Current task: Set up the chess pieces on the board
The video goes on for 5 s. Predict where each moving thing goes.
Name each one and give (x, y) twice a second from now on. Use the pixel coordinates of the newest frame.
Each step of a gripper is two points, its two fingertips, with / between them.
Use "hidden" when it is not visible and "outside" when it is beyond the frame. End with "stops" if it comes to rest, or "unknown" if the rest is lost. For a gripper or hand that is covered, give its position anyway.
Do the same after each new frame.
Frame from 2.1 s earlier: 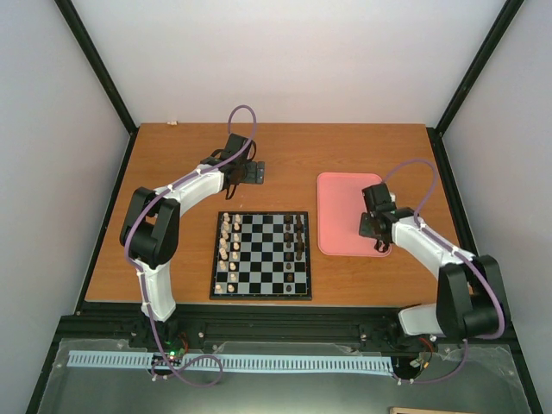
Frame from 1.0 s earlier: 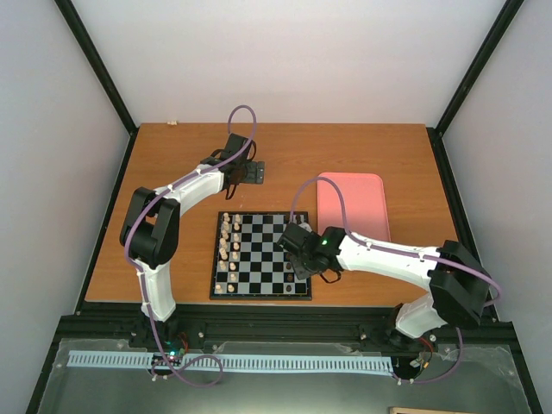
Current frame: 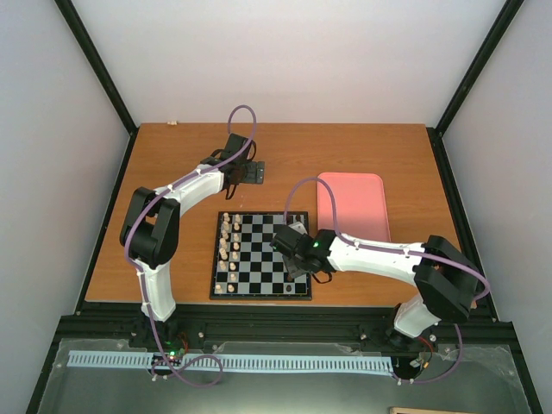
robot's left gripper: (230, 169)/(259, 172) (230, 169)/(259, 172) (230, 169)/(259, 172) (229, 168)/(258, 171) (216, 153)/(247, 155) (216, 154)/(247, 156) (217, 156)/(248, 157) stops
robot's right gripper: (298, 261)/(301, 260) (298, 262)/(301, 261) (297, 262)/(303, 259) (297, 260)/(310, 255) (345, 240)/(363, 240) (370, 235)/(386, 238) (372, 239)/(387, 241) (372, 242)/(382, 243) (373, 240)/(377, 241) (326, 239)/(330, 238) (308, 270)/(313, 268)

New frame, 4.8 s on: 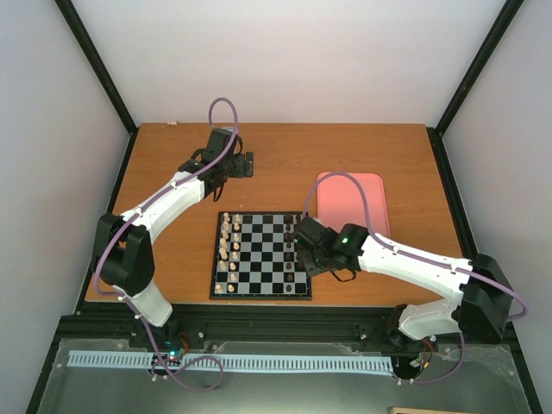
robot's right gripper: (312, 261)/(316, 259) (303, 273)/(308, 271) (298, 273)/(302, 272) (298, 274)/(302, 272) (298, 275)/(302, 273) (297, 275)/(304, 272) (294, 277)/(307, 271) (306, 263)/(325, 258) (372, 243)/(391, 248) (378, 238)/(392, 242) (379, 240)/(391, 244)

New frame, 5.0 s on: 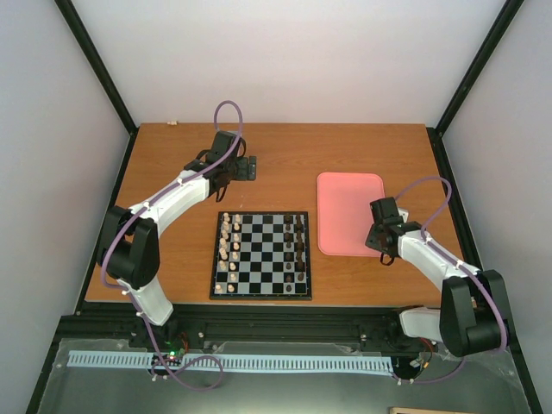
robot's right gripper: (379, 240)/(391, 244) (382, 243)/(389, 246) (385, 244)/(388, 245) (324, 247)/(327, 246) (307, 276)/(310, 275) (302, 286)/(305, 284) (301, 287)/(304, 286) (300, 288)/(303, 287) (296, 290)/(307, 286) (290, 285)/(324, 274) (339, 205)/(374, 208)

